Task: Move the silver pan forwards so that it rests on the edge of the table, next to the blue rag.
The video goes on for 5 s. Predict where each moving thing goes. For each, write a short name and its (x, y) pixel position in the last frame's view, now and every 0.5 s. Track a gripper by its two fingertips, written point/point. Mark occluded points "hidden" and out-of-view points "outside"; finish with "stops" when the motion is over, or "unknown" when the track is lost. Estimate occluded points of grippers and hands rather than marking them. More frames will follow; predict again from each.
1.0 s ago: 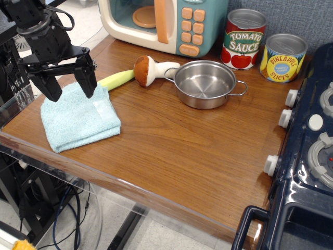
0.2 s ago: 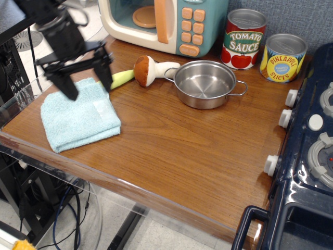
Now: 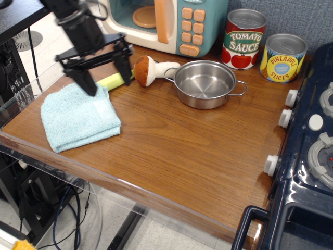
silver pan with two handles: (205, 84) (205, 84) (205, 84) (211, 84) (216, 83) (209, 84) (208, 78) (203, 122) (196, 159) (197, 172) (196, 174)
black robot gripper: (92, 95)/(128, 84) (129, 91)/(164, 80) (164, 92)/(198, 80) (175, 93)/(196, 86) (186, 94)/(194, 91) (177, 93)/(185, 91) (170, 88)/(178, 86) (162, 129)/(171, 128) (155, 161)/(164, 162) (154, 171)/(164, 172) (148, 171)/(175, 172)

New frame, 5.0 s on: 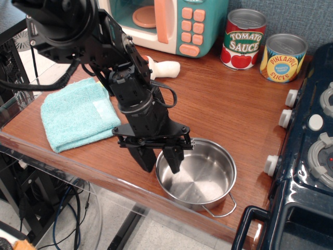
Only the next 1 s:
black robot gripper: (148, 171)/(175, 172) (137, 150)/(169, 150) (125, 128)/(162, 128)

